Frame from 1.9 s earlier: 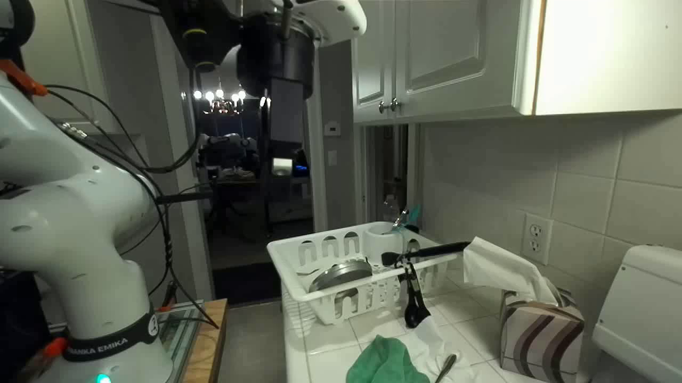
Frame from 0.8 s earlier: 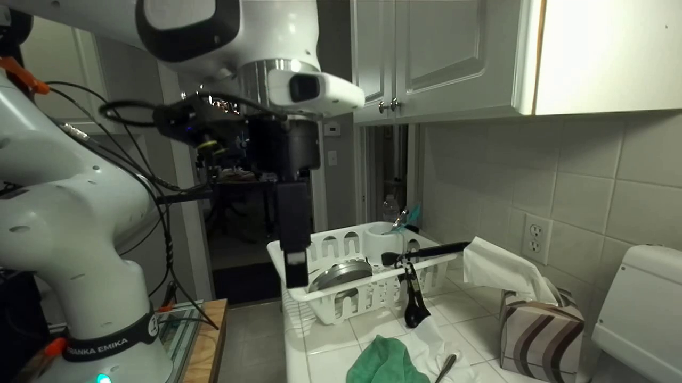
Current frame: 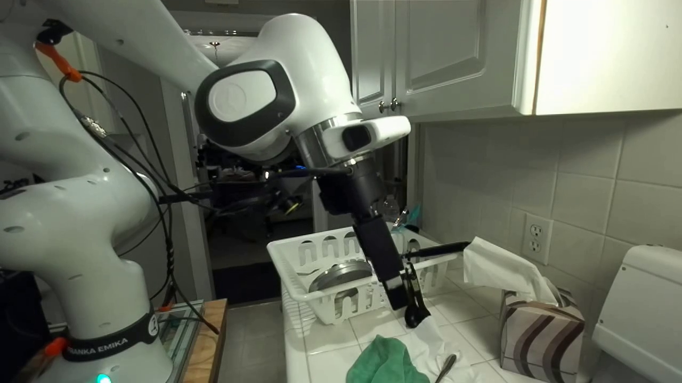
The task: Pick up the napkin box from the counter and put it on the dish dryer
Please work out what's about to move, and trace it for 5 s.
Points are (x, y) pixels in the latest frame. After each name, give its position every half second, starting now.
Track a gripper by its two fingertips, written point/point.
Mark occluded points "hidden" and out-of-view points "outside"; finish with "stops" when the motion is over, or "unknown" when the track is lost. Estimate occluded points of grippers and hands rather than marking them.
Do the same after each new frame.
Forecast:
striped napkin box: (541, 336) (541, 336) (541, 336) (541, 336) (541, 336) (541, 336) (541, 336) (541, 340) (508, 336) (519, 329) (488, 307)
gripper: (402, 308)/(388, 282) (430, 314)/(420, 283) (501, 332)/(493, 294) (528, 332)/(517, 296) (523, 321)/(514, 287) (552, 331)/(543, 295) (558, 340)/(549, 308) (563, 340)/(559, 326) (531, 338)/(530, 336) (537, 331)/(536, 329) (522, 299)/(520, 297)

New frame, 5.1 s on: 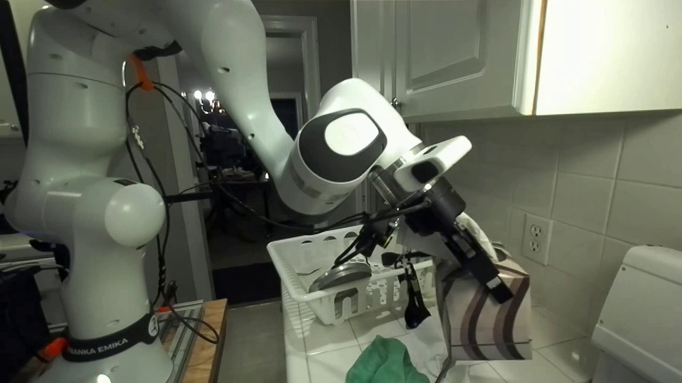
striped napkin box: (484, 304) (445, 270) (404, 220) (356, 175) (331, 191) (342, 233) (353, 222) (354, 235) (358, 243) (357, 247) (341, 245)
gripper: (509, 298)/(508, 296) (465, 276)/(464, 275) (433, 201)/(431, 201) (373, 141)/(372, 141) (345, 181)/(345, 181) (369, 225)/(367, 224) (377, 209)/(376, 209) (375, 225)/(374, 225) (376, 232)/(375, 232) (379, 235)/(372, 233) (368, 239)/(352, 232)

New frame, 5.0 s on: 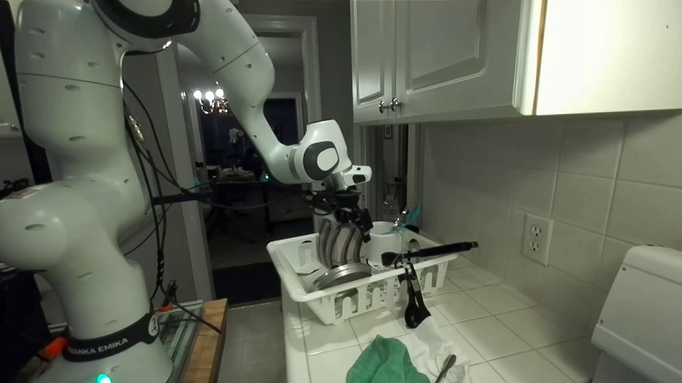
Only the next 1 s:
gripper: (368, 239)/(352, 232) (372, 231)/(354, 221) (360, 219)/(339, 207)

